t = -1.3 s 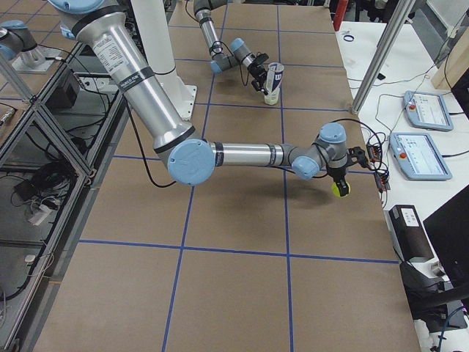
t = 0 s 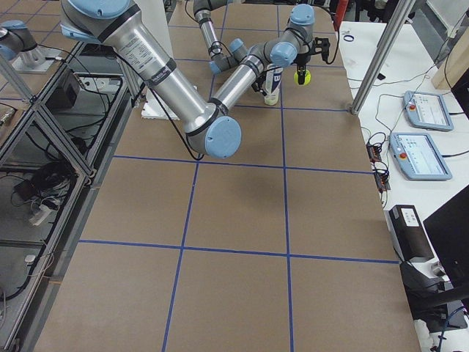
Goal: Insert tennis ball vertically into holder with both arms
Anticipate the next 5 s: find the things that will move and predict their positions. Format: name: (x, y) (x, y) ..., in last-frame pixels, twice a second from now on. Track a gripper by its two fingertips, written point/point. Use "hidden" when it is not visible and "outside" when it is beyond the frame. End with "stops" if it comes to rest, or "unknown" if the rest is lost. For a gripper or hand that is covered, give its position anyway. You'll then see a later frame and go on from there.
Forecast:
yellow tennis ball: (302, 77) (289, 68) (276, 59) (275, 61) (274, 65) (274, 73) (273, 81) (272, 87) stops
robot's left gripper: (277, 87)/(266, 95) (277, 88)/(266, 96) (276, 88)/(265, 96) (276, 88)/(265, 96) (276, 88)/(265, 96) (276, 88)/(265, 96) (276, 88)/(265, 96) (275, 85)/(264, 93) (272, 82)/(261, 90) (264, 71)/(253, 78) (260, 54)/(249, 61)
robot's right gripper: (301, 72)/(302, 84) (287, 56)/(287, 68) (275, 54)/(275, 65) (274, 58)/(274, 69) (274, 56)/(274, 68) (274, 53)/(273, 68) (274, 52)/(273, 67) (275, 52)/(274, 68) (278, 53)/(277, 68) (279, 55)/(278, 71) (283, 63)/(282, 79)

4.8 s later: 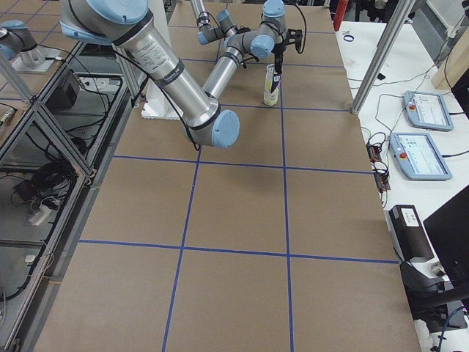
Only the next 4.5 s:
robot's left gripper: (258, 61)/(247, 68) (272, 43)/(263, 50) (288, 23)/(284, 30) (292, 14)/(289, 23) outside/(289, 9) outside/(275, 5) outside outside stops
robot's right gripper: (281, 58)/(280, 74) (287, 75)/(286, 92) (295, 107)/(297, 124) (296, 152)/(302, 170) (288, 181)/(293, 201) (280, 204)/(283, 228) (262, 217)/(263, 242) stops

